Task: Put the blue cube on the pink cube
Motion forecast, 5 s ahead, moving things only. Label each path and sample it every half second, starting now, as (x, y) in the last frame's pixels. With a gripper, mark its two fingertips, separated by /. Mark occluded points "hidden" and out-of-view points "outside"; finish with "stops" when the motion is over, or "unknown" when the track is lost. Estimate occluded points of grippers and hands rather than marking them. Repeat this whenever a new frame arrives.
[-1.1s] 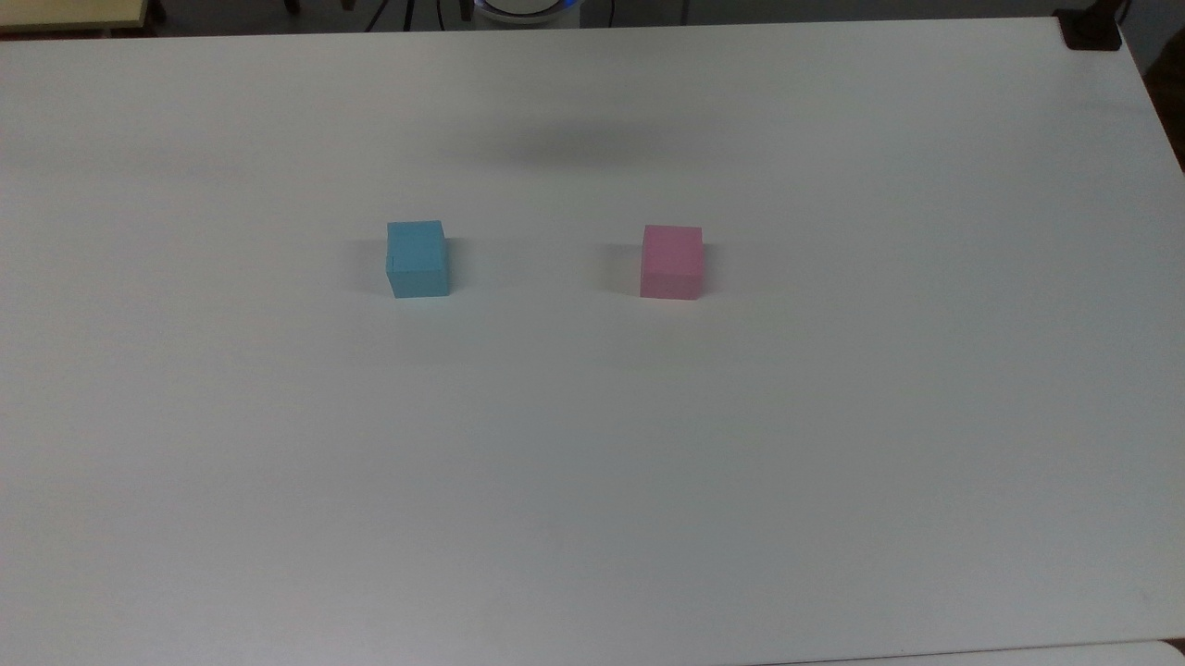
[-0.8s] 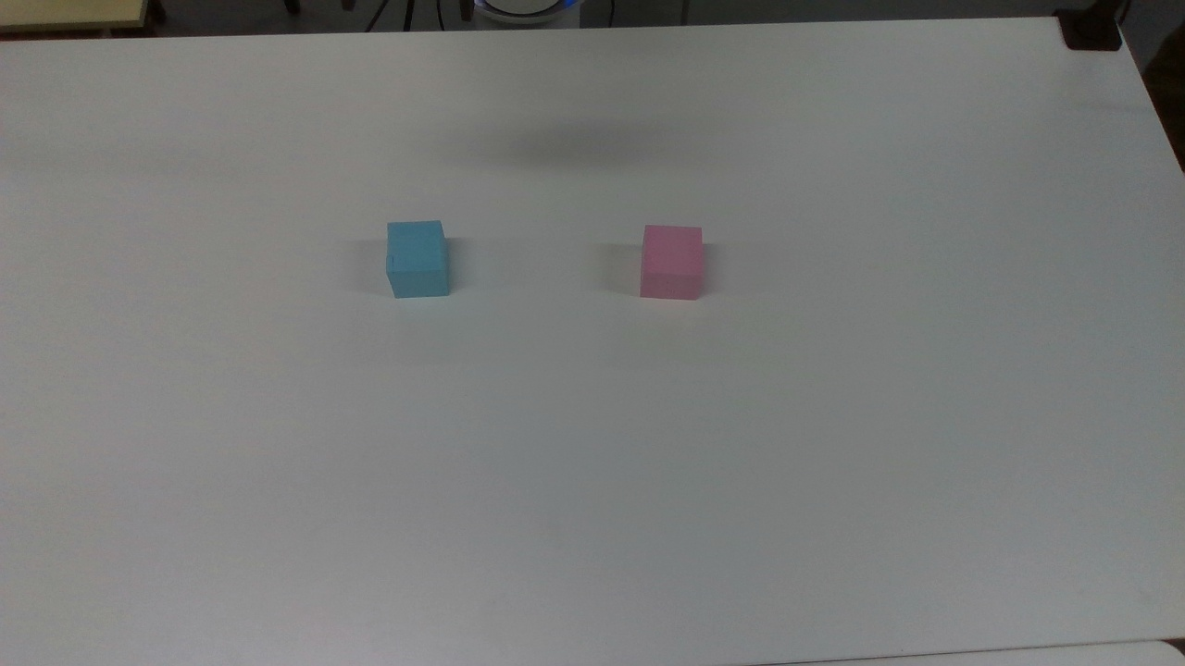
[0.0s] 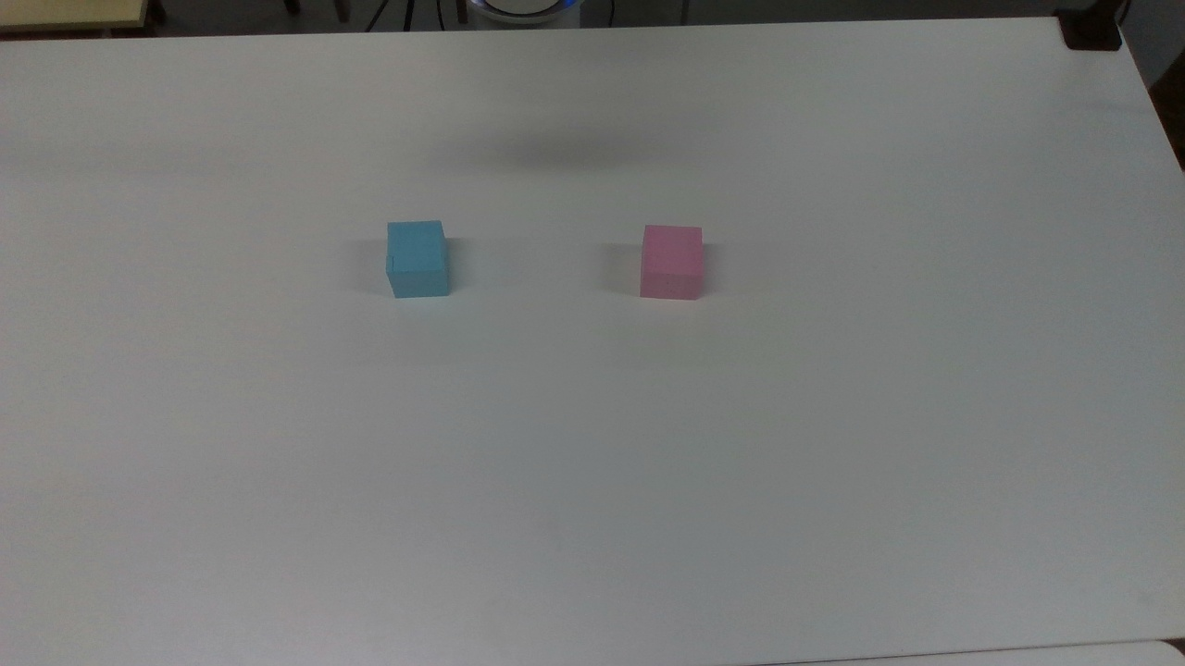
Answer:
blue cube: (418, 259) (418, 259) (418, 259) (418, 259) (423, 259) (454, 242) (561, 212) (659, 213) (669, 235) stops
gripper: (348, 12)/(459, 15) (334, 71)/(434, 68) (344, 161)/(433, 162) (351, 209)/(435, 217) (374, 245)/(454, 253) (412, 258)/(458, 262) (541, 188)/(592, 192) (647, 202)/(696, 208) (649, 233)/(700, 242) (629, 231)/(713, 248) (532, 119)/(628, 151)

